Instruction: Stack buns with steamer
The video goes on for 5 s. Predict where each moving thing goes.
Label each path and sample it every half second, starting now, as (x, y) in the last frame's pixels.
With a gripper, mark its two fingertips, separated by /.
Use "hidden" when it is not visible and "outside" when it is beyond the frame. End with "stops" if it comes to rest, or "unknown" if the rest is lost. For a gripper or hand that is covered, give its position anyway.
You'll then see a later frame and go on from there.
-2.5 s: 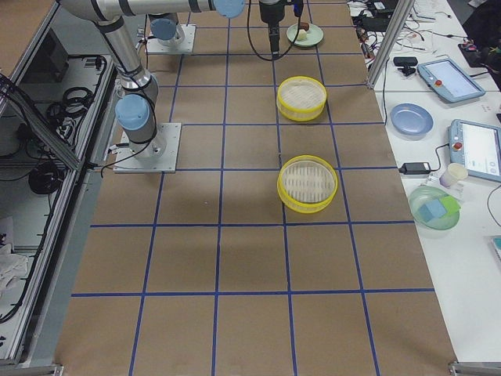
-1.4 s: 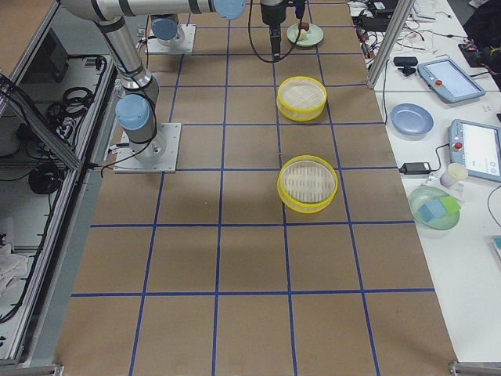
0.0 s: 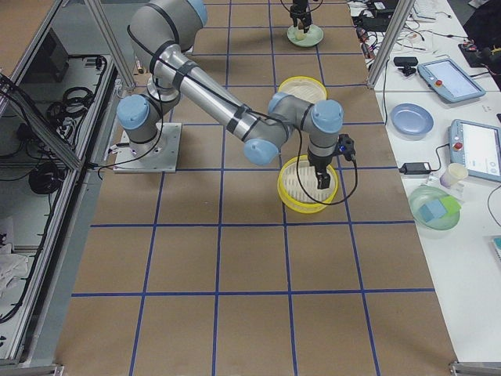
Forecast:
yellow steamer basket: (307, 184) (307, 184) (307, 184) (307, 184) (305, 181) (306, 173) (307, 164) (307, 154) (308, 144) (308, 129) (307, 110)
white bun: (301, 35) (301, 35) (308, 36) (314, 41) (311, 60) (303, 74) hidden hidden hidden hidden hidden
right gripper: (324, 189)/(323, 180) (328, 212)/(325, 202) (322, 214)/(321, 207) (317, 213)/(316, 209) (317, 209)/(317, 205) (318, 200)/(317, 196) (318, 190)/(318, 186) (318, 178)/(317, 174) (317, 167)/(316, 163) (315, 151)/(314, 147) (311, 131)/(311, 127)
left gripper: (296, 29)/(305, 32) (298, 34)/(302, 39) (305, 34)/(308, 40) (311, 38)/(314, 44) (308, 58)/(310, 64) (301, 72)/(302, 78) (299, 76)/(300, 81) (298, 74)/(302, 79) (297, 72)/(304, 76) (298, 63)/(305, 66) (300, 46)/(307, 49)

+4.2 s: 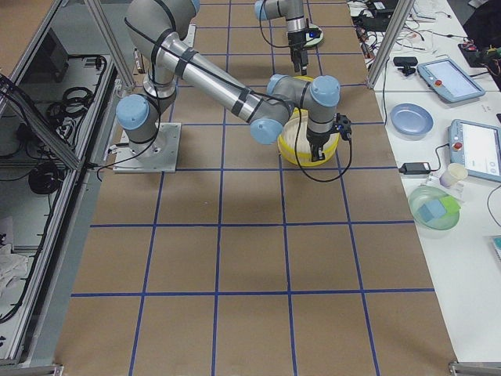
yellow steamer basket: (308, 139) (307, 120) (306, 101) (305, 81) (303, 82) (302, 86) stops
brown bun: hidden hidden hidden hidden hidden hidden hidden hidden hidden (312, 26) (309, 42)
right gripper: (317, 161)/(316, 157) (313, 141)/(312, 137) (309, 121)/(309, 117) (305, 101)/(305, 97) (302, 101)/(302, 97) (301, 104)/(301, 100) (302, 105)/(302, 101) (302, 105)/(302, 101) (303, 107)/(303, 102) (301, 104)/(301, 98) (291, 88)/(291, 82)
left gripper: (297, 71)/(305, 75) (299, 54)/(306, 58) (301, 38)/(308, 41) (303, 21)/(310, 24) (303, 22)/(310, 25) (304, 24)/(310, 28) (304, 25)/(309, 28) (305, 24)/(311, 27) (307, 22)/(314, 25) (309, 25)/(316, 27) (306, 42)/(314, 44)

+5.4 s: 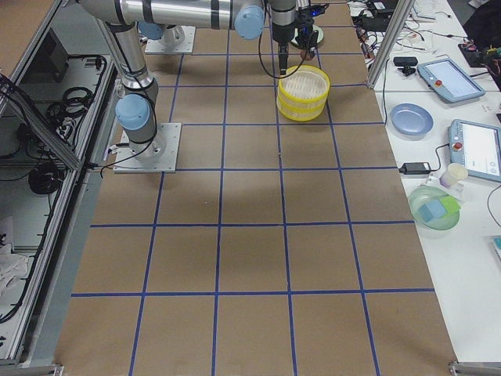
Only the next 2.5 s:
brown bun: (308, 55) (304, 69) (300, 83) (297, 94) stops
right gripper: (283, 76)/(283, 70) (279, 70)/(279, 64) (276, 63)/(276, 58) stops
left gripper: (304, 54)/(312, 57) (303, 48)/(312, 51) (303, 42)/(312, 44) (303, 38)/(312, 38) outside outside

